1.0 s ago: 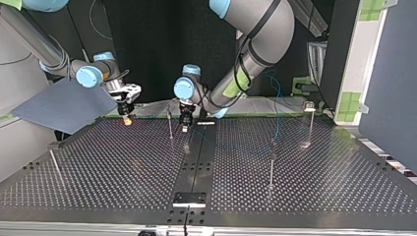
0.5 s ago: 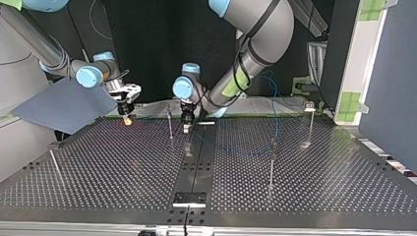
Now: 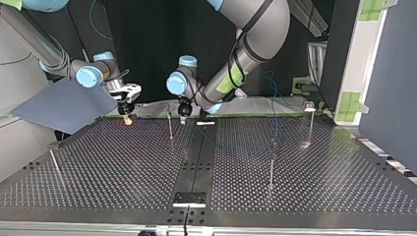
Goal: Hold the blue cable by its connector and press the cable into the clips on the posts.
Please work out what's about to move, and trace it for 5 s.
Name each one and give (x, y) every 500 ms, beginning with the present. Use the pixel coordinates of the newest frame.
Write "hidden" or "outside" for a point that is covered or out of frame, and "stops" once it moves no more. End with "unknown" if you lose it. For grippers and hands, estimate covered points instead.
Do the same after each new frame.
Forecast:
robot's left gripper: (185, 120) (180, 113) (172, 105) (169, 102) (169, 101) (168, 101) (170, 99) (172, 104) (179, 108) (181, 97) (187, 88)

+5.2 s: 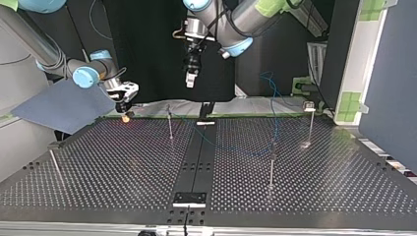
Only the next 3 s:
blue cable: (231, 151) (229, 146) (227, 138) (224, 134) stops
robot's left gripper: (190, 84) (196, 76) (211, 73) (227, 71) (231, 68) stops
robot's right gripper: (129, 116) (125, 119) (113, 127) (109, 131) stops

